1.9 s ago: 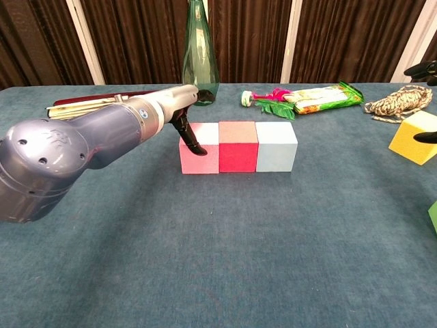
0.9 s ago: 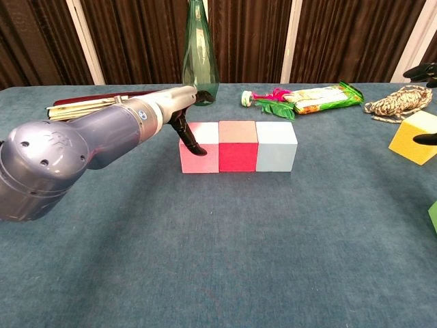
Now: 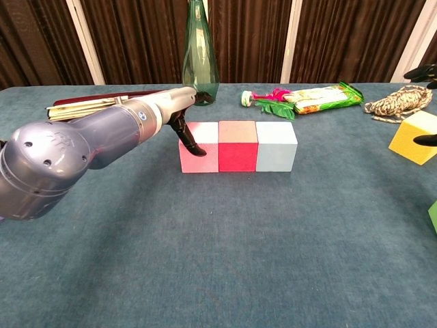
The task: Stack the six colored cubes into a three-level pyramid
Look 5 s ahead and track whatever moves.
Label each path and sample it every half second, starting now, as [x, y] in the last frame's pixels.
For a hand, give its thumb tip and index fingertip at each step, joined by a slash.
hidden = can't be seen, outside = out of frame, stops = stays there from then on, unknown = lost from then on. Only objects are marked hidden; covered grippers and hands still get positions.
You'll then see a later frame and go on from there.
green cube: [436, 207] [436, 207] [436, 207] [436, 207] [436, 207] [436, 207] [436, 207] [436, 207] [436, 207] [436, 202] [401, 121]
left robot hand: [205, 154]/[212, 100] [206, 153]/[212, 100] [201, 154]/[211, 100] [165, 139]/[175, 83] [90, 121]/[96, 51] [32, 107]/[36, 26] [11, 97]/[15, 11] [9, 89]/[10, 2] stops
right robot hand: [414, 140]/[405, 77] [414, 141]/[404, 78] [414, 142]/[404, 79] [414, 139]/[404, 75] [414, 146]/[401, 82] [419, 135]/[415, 74] [432, 133]/[436, 76] outside outside [436, 212]/[436, 174] [400, 130]/[380, 90]

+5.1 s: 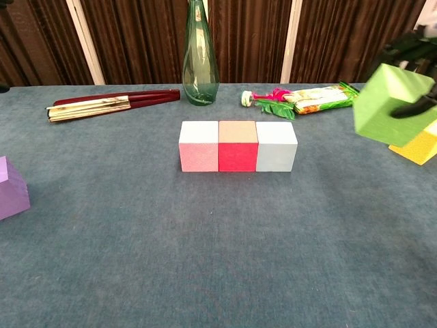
green cube: [394, 105] [302, 100] [264, 103] [263, 113] [259, 113] [257, 114] [256, 112] [264, 110] [266, 111] [262, 112] [262, 115]
left robot hand: [8, 89]/[12, 1] [5, 81]/[0, 0] outside outside outside outside outside outside outside outside outside
right robot hand: [393, 114]/[369, 74] [295, 107]/[277, 74] [256, 111]/[241, 84] [254, 120]/[239, 94] [250, 119]/[235, 95] [248, 121]/[232, 98] [248, 119]/[231, 97] [255, 117]/[239, 96] [257, 118]/[242, 98] [253, 119]/[238, 96] [253, 122]/[238, 99]

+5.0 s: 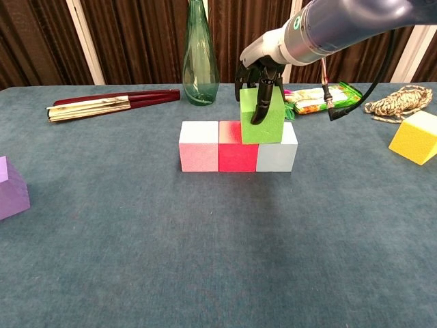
purple cube: [1, 189] [1, 189] [1, 189] [1, 189] [1, 189] [1, 189] [1, 189] [1, 189] [1, 189] [7, 177] [81, 115]
right robot hand: [253, 122]/[238, 99] [257, 123]/[234, 85] [260, 128]/[235, 90] [264, 124]/[241, 85] [311, 106]/[287, 60] [356, 93]/[330, 40] outside outside [436, 106]/[429, 50] outside outside

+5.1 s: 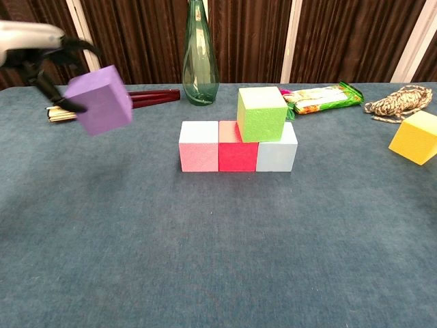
purple cube: [99, 100] [157, 92] [189, 98] [203, 104] [211, 109] [216, 110] [219, 112] stops
left robot hand: [85, 110]/[100, 55] [145, 99]/[158, 47] [177, 104]/[193, 56] [192, 110]/[210, 62] [201, 114]/[220, 66] [205, 116]/[225, 68] [208, 118]/[227, 70] [209, 119]/[227, 72] [210, 120]/[227, 72] [207, 120]/[224, 73] [203, 123]/[222, 73]

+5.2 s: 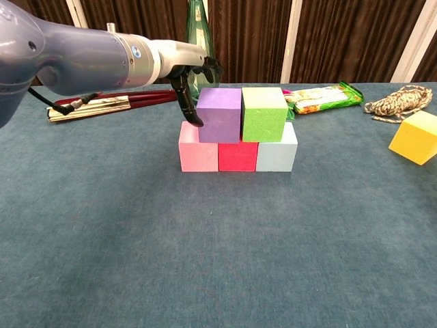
left robot hand: [202, 125]/[222, 73] [204, 121]/[224, 67] [226, 113]/[241, 57] [232, 113]/[247, 57] [235, 114]/[248, 59] [239, 117]/[251, 60] [240, 119]/[252, 61] [221, 107]/[235, 43] [147, 93]/[157, 21] [39, 85]/[38, 11] outside
right robot hand: outside outside outside outside outside outside outside [436, 129]/[427, 74] [423, 138]/[412, 83] [399, 155]/[383, 100] [359, 162]/[345, 107]

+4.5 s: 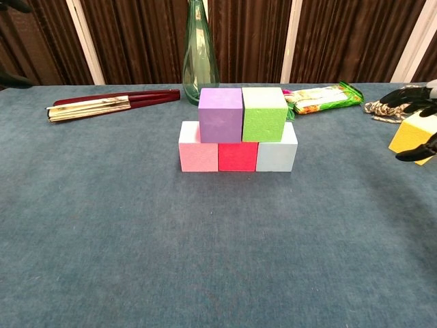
right robot hand: [397, 156]/[381, 101] [356, 163]/[343, 107] [324, 158]/[314, 103] [307, 160]/[296, 105] [303, 163]/[292, 108] [299, 166]/[288, 109] [294, 166]/[285, 109] [294, 168]/[284, 109] [309, 162]/[298, 105] [350, 144]/[341, 89] [395, 131]/[390, 83]

